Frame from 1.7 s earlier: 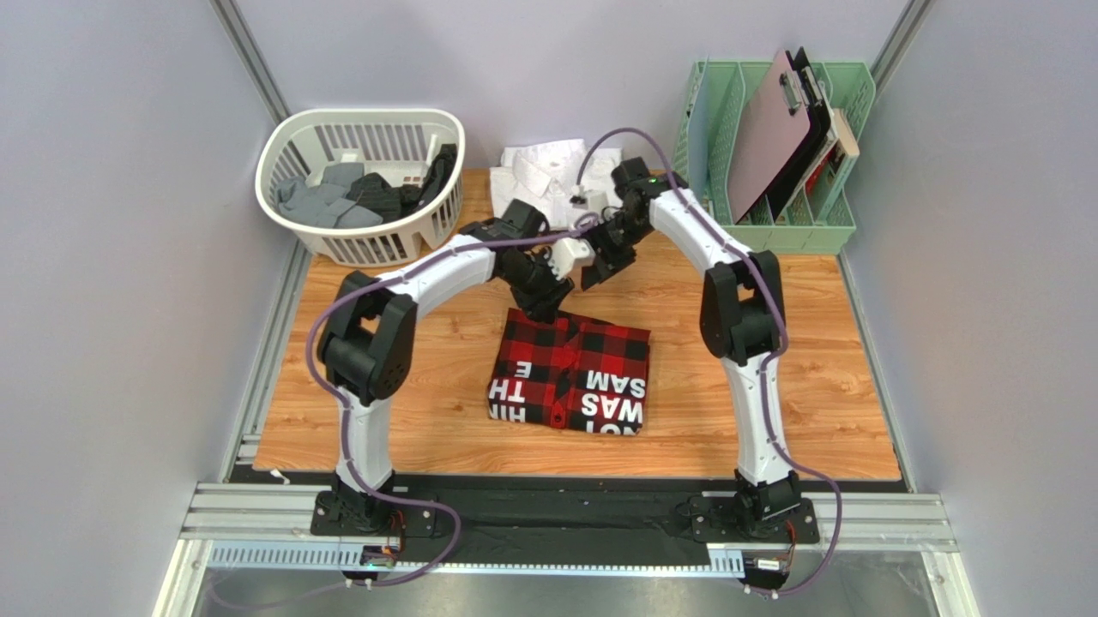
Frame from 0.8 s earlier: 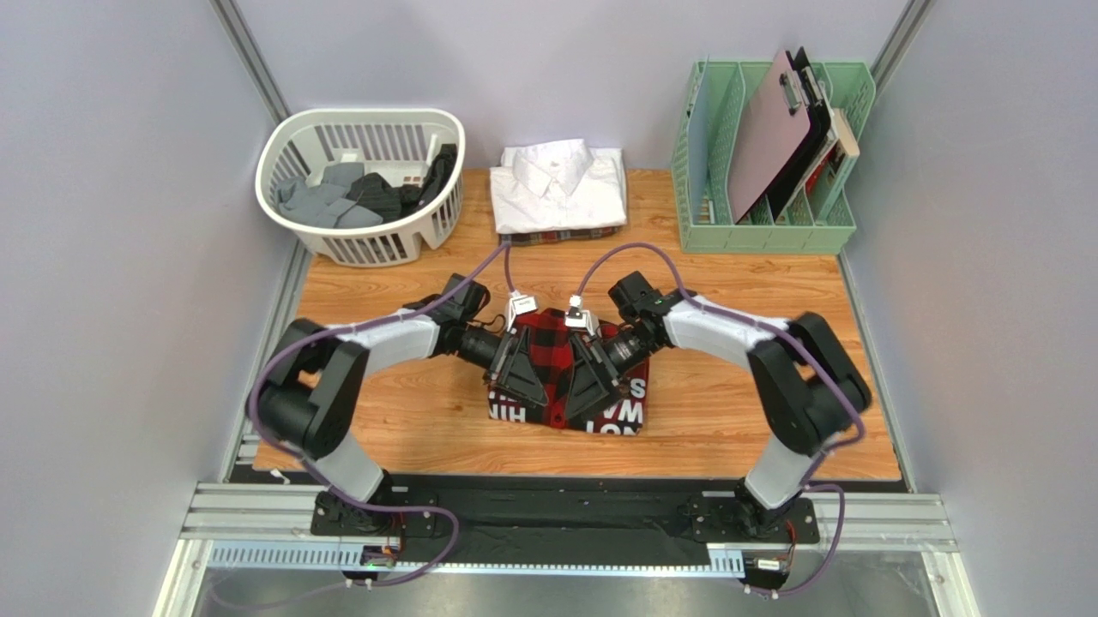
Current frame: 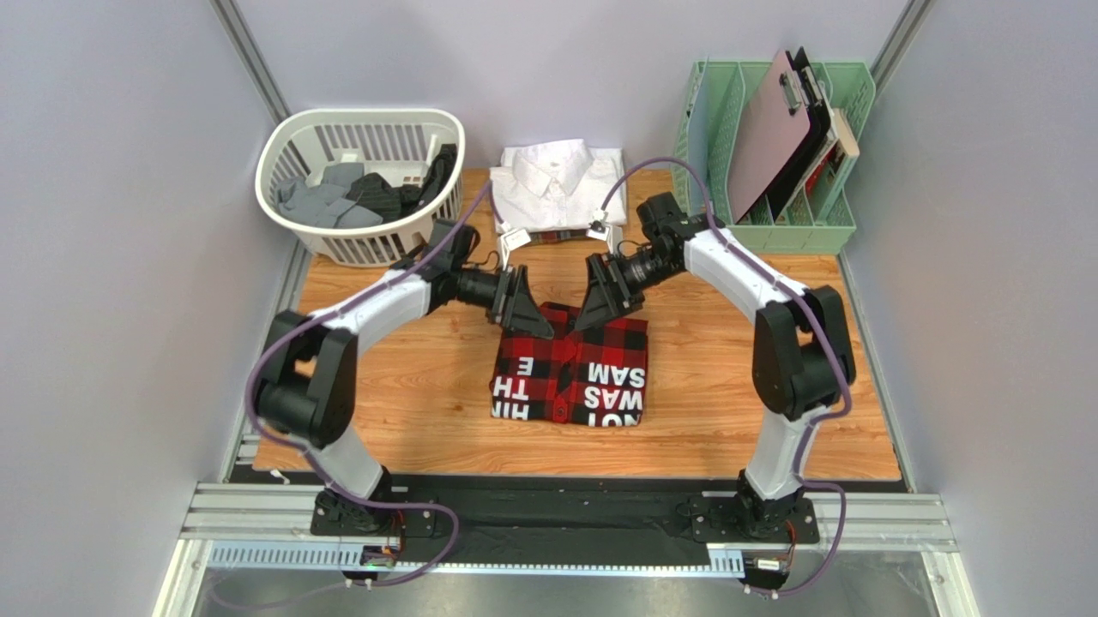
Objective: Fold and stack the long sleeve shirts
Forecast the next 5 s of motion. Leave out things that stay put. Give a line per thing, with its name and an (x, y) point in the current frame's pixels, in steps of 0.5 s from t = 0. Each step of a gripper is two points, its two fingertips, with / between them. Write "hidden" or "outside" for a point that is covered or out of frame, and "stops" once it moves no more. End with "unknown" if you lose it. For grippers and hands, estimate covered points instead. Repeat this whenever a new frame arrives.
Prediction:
red and black plaid shirt: (570, 365) (583, 358) (585, 366) (576, 375) (563, 389) (563, 389) (563, 389) (562, 380) (514, 280) (500, 260) (550, 356)
robot's left gripper: (542, 331)/(552, 334) (533, 351)/(549, 345) (505, 302)/(526, 314) (454, 260)/(485, 270) (466, 351)/(493, 350) (491, 352)/(508, 348) (513, 359)/(527, 351) (529, 363)/(530, 363) (502, 265)/(502, 265) (515, 313)/(515, 313) (576, 385)/(581, 402)
robot's right gripper: (578, 328)/(595, 325) (583, 316)/(605, 317) (562, 321)/(581, 301) (556, 371)/(577, 346) (553, 392)/(563, 357) (584, 400)/(601, 374) (584, 395)/(603, 373) (584, 393)/(604, 372) (640, 350)/(667, 343) (654, 351)/(680, 348) (657, 358)/(684, 355)

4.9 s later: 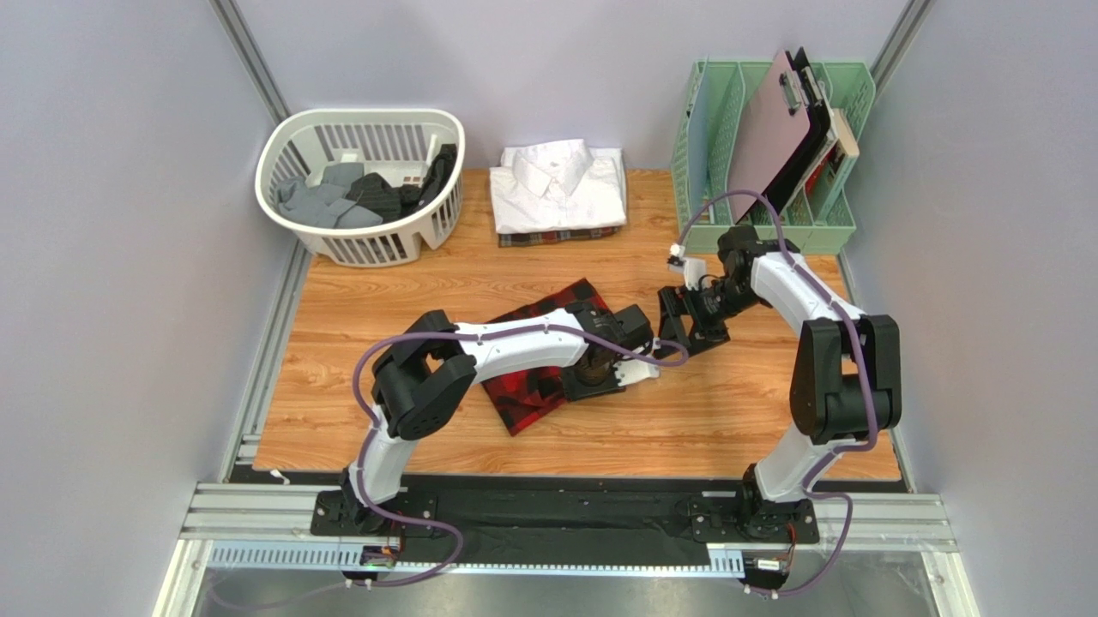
red and black plaid shirt: (549, 355) (555, 359) (567, 371) (579, 382) (577, 381) (575, 380) (582, 355) stops
robot's left gripper: (567, 384)/(571, 398) (542, 332)/(546, 343) (533, 388)/(534, 390) (547, 321)/(554, 330) (474, 325)/(483, 331) (444, 327)/(453, 327) (469, 344)/(481, 340) (490, 361)/(505, 358) (512, 364)/(525, 360) (516, 357)/(530, 353) (499, 359)/(520, 357)
robot's right gripper: (656, 358)/(683, 355) (663, 369)/(688, 369) (674, 364)/(697, 367) (651, 369)/(675, 369) (643, 391)/(647, 390) (603, 338)/(598, 323) (605, 289)/(611, 257) (648, 348)/(670, 340) (630, 353)/(647, 354) (628, 360)/(629, 360) (628, 360)/(628, 360)

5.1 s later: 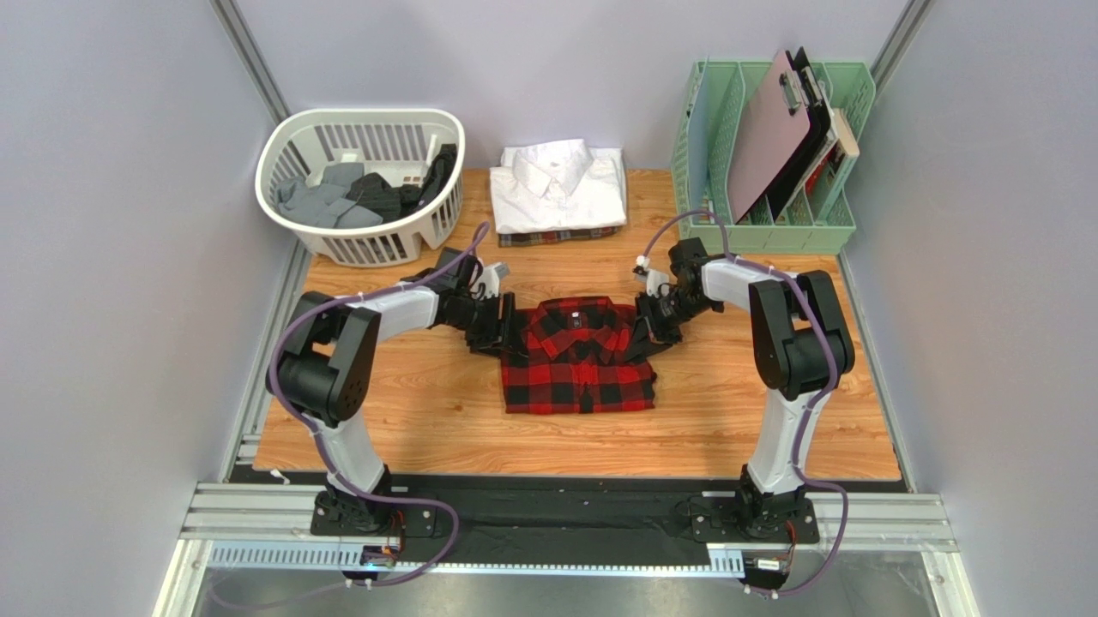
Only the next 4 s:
red and black plaid shirt: (578, 355) (575, 345) (573, 262) (567, 199) (560, 173) stops
robot's left gripper: (510, 357)/(528, 354) (516, 343)/(516, 343) (513, 269)/(513, 269) (512, 170)/(512, 170) (502, 177)/(502, 177) (503, 176)/(503, 176) (485, 158)/(511, 167) (451, 78)/(497, 96) (451, 205)/(489, 229)
robot's right gripper: (628, 360)/(628, 360) (627, 342)/(627, 342) (626, 262)/(626, 262) (622, 170)/(622, 170) (609, 170)/(609, 170) (608, 175)/(608, 175) (602, 168)/(636, 159) (629, 104)/(678, 86) (653, 240)/(698, 216)

